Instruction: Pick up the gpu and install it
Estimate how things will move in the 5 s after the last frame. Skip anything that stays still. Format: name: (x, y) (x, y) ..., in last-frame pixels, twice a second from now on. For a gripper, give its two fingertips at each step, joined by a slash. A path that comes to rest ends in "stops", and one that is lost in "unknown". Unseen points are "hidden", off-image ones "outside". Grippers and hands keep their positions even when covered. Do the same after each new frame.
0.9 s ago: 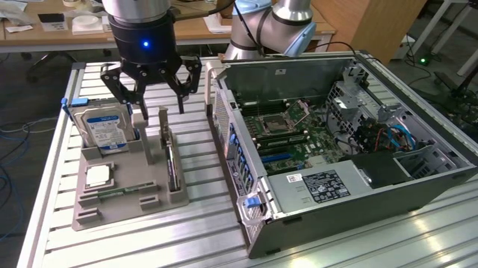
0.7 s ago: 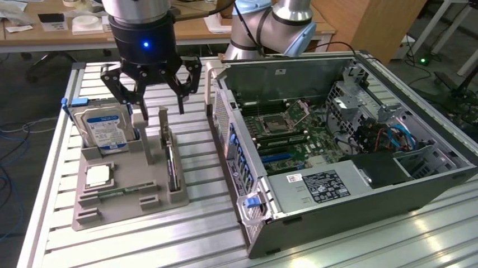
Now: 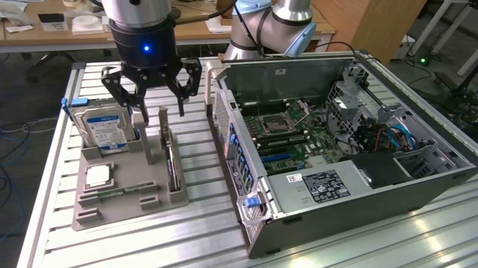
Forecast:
gripper: (180, 115)/(148, 120) (180, 116)/(148, 121) (180, 117)/(148, 123) (180, 119)/(149, 124) (180, 120)/(149, 125) (180, 122)/(149, 127) (181, 124)/(150, 129) (181, 126)/(151, 131) (182, 128)/(151, 133) stops

